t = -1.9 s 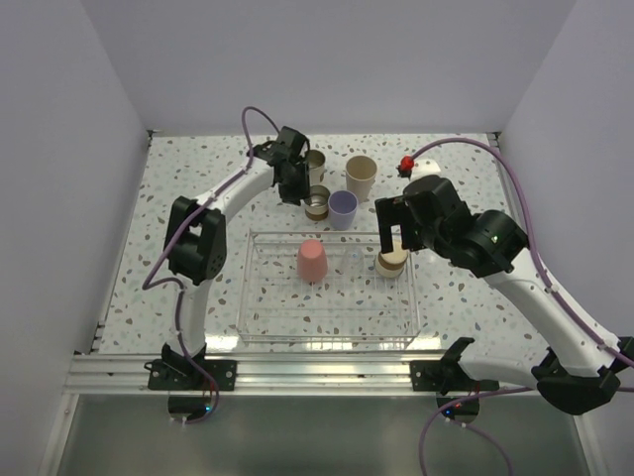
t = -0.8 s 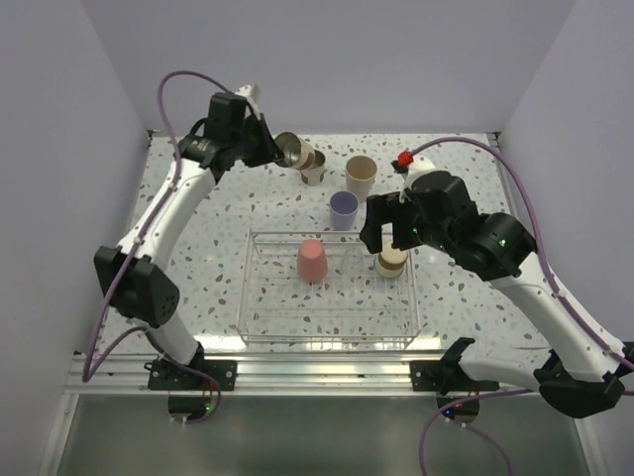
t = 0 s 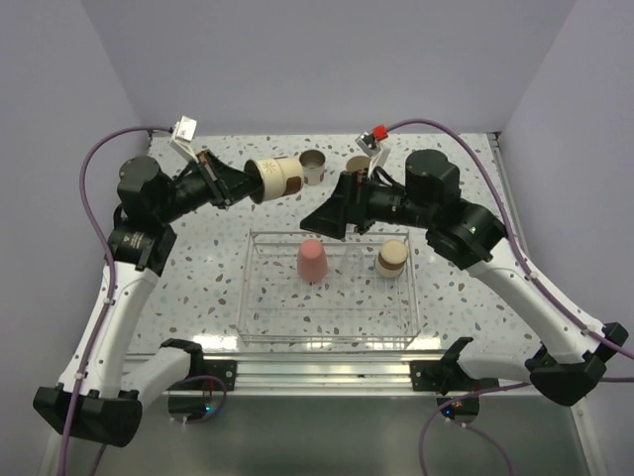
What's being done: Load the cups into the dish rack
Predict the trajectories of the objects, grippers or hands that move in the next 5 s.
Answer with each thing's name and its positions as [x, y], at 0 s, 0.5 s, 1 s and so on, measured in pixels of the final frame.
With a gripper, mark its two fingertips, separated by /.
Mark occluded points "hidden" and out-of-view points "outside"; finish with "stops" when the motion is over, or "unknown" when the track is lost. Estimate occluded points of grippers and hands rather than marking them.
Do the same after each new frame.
cream metal cup with brown patch: [274, 179] [270, 183] [268, 183] [268, 190] [267, 192] [265, 194] [265, 194] [279, 199] [280, 225] [280, 252] [274, 267]
robot's left gripper: [265, 179]/[265, 179] [261, 182]/[261, 182] [260, 180]/[260, 181] [259, 187]/[259, 187] [259, 190]/[259, 190] [257, 191]/[258, 192] [251, 196]/[264, 199] [239, 202]/[258, 201] [166, 211]/[197, 193] [140, 241]/[173, 217] [137, 246]/[171, 222]
robot's right gripper: [301, 222]/[322, 214] [286, 202]/[293, 200] [281, 199]/[287, 198] [278, 193]/[284, 193] [278, 190]/[281, 192] [278, 191]/[280, 193] [279, 190]/[280, 192] [289, 197]/[296, 196] [312, 195]/[333, 187] [281, 251]/[304, 233] [272, 266]/[293, 247]

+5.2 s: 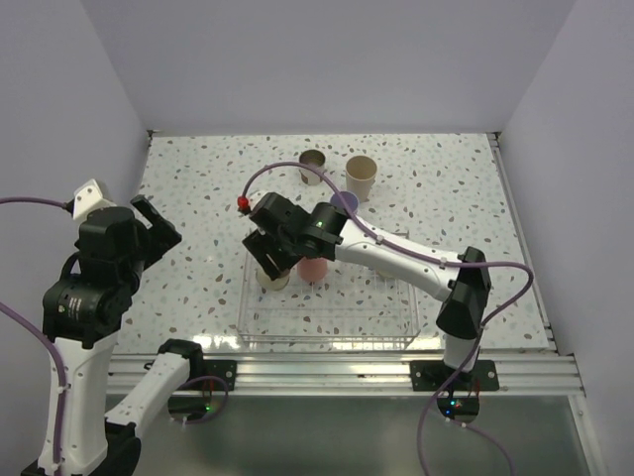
white metal cup with brown band: [312, 167] [312, 167] [312, 167] [312, 167] [312, 167] [312, 167] [312, 167] [313, 167] [314, 167] [288, 135] [247, 135]
robot's left gripper: [136, 248]/[171, 224] [136, 248]/[170, 223] [135, 249]/[170, 224] [135, 248]/[169, 223] [156, 214]/[191, 193] [266, 146]/[295, 137] [291, 153]/[315, 144] [293, 164]/[311, 156] [302, 169]/[303, 169] [280, 141]/[280, 140] [234, 144]/[234, 143]
robot's right gripper: [269, 269]/[289, 251] [267, 268]/[286, 250] [266, 264]/[285, 246] [263, 268]/[289, 242] [268, 223]/[302, 199] [362, 229]/[400, 222] [386, 244]/[425, 241] [399, 253]/[440, 250] [398, 257]/[439, 252] [381, 246]/[420, 241] [331, 228]/[365, 222]

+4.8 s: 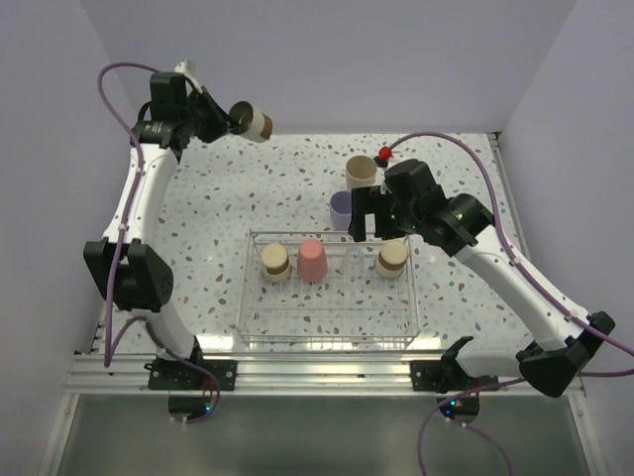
white metal cup with brown band: [252, 122] [239, 160] [240, 172] [246, 179] [247, 181] [246, 187] [245, 188] [246, 188] [262, 189] [294, 207] [357, 255]
robot's left gripper: [238, 125]/[238, 125] [223, 163]/[224, 163] [223, 170]/[223, 170] [233, 178]/[233, 177] [234, 180]/[234, 180] [234, 185]/[234, 185] [234, 189]/[234, 188] [232, 188]/[232, 188] [221, 200]/[235, 186] [207, 209]/[228, 195] [205, 216]/[227, 201]
robot's right gripper: [350, 230]/[387, 224] [296, 220]/[321, 218] [282, 202]/[292, 201] [274, 188]/[280, 191] [274, 179]/[276, 184] [261, 185]/[262, 192] [253, 182]/[250, 192] [254, 180]/[248, 191] [256, 183]/[254, 192] [292, 198]/[305, 196] [359, 254]/[384, 244]

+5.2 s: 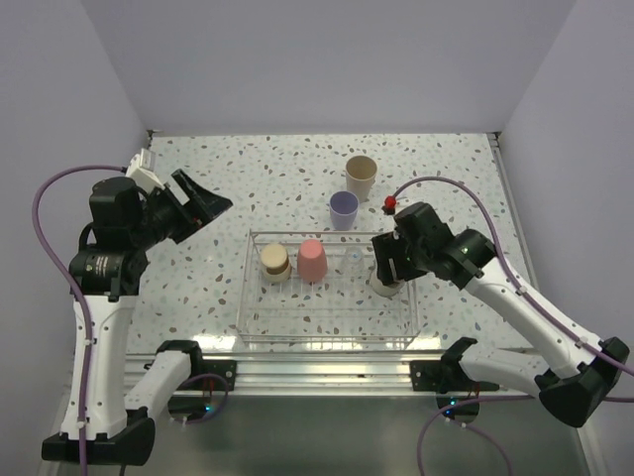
white metal cup with brown band: [386, 278] [393, 281] [391, 283] [379, 289] [379, 300] stops
robot's left gripper: [207, 217]/[230, 201] [207, 217]/[230, 202] [207, 216]/[230, 201] [207, 217]/[230, 202] [208, 220]/[231, 205] [208, 222]/[231, 206] [212, 217]/[234, 201] [269, 171]/[292, 162] [316, 191]/[341, 190] [318, 207]/[341, 207] [335, 206]/[335, 206]
robot's right gripper: [381, 274]/[407, 265] [384, 280]/[412, 273] [380, 283]/[408, 274] [369, 286]/[396, 277] [369, 298]/[395, 288] [367, 300]/[398, 289] [363, 293]/[398, 279] [369, 269]/[406, 257] [390, 273]/[428, 265] [391, 275]/[429, 267] [393, 277]/[431, 269]

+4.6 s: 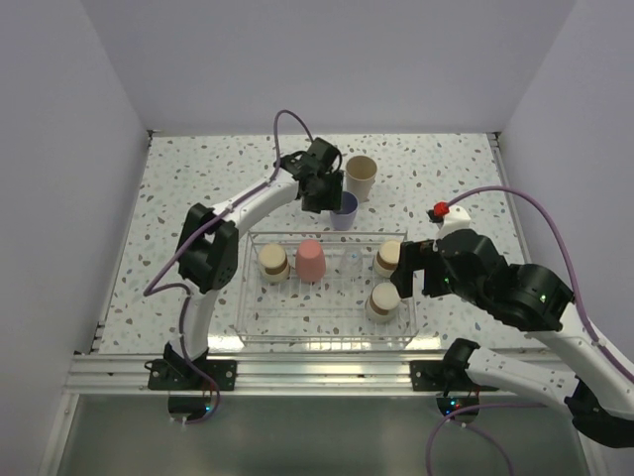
lavender plastic cup: [343, 210] [344, 207] [318, 186] [271, 180] [246, 199] [234, 205] [246, 205] [253, 201] [250, 190] [250, 185] [250, 183]
robot's left gripper: [321, 211]/[340, 211] [334, 204]/[335, 204] [313, 178]/[313, 178] [248, 177]/[248, 177] [225, 205]/[225, 205] [208, 209]/[209, 208] [236, 208]/[237, 207] [238, 204]/[239, 204] [234, 186]/[234, 186] [234, 182]/[234, 182] [234, 177]/[234, 177]
robot's right gripper: [392, 276]/[430, 268] [392, 277]/[431, 268] [378, 266]/[416, 255] [312, 244]/[343, 230] [278, 249]/[295, 240] [286, 251]/[300, 241] [283, 253]/[294, 243] [264, 232]/[273, 224] [255, 222]/[265, 218] [269, 166]/[266, 170] [268, 166]/[262, 172]

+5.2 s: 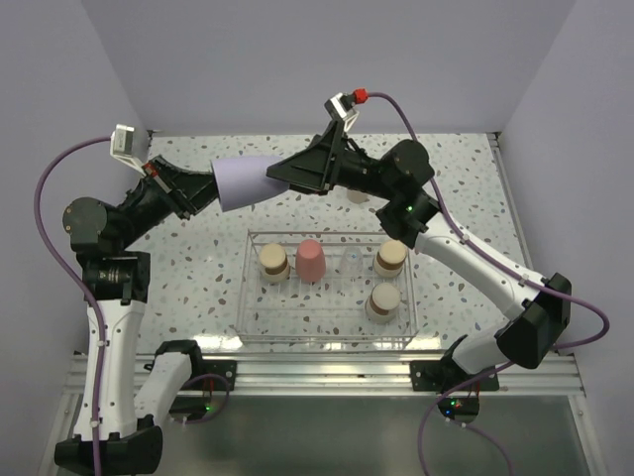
lavender plastic cup: [250, 180] [247, 178] [281, 154] [309, 176] [297, 272] [290, 296] [284, 306] [279, 308] stops
robot's left gripper: [233, 175]/[233, 175] [232, 172]/[232, 172] [226, 191]/[240, 184] [196, 191]/[222, 180] [159, 202]/[194, 184] [156, 205]/[192, 187] [154, 212]/[191, 195] [153, 220]/[190, 203] stops
robot's right gripper: [267, 171]/[262, 176] [262, 172]/[260, 176] [287, 151]/[287, 158] [316, 164]/[330, 167] [294, 263]/[314, 250] [285, 307]/[304, 290] [274, 301]/[293, 285] [271, 307]/[289, 289] [261, 309]/[288, 284] [252, 259]/[284, 236] [342, 158]/[375, 160]

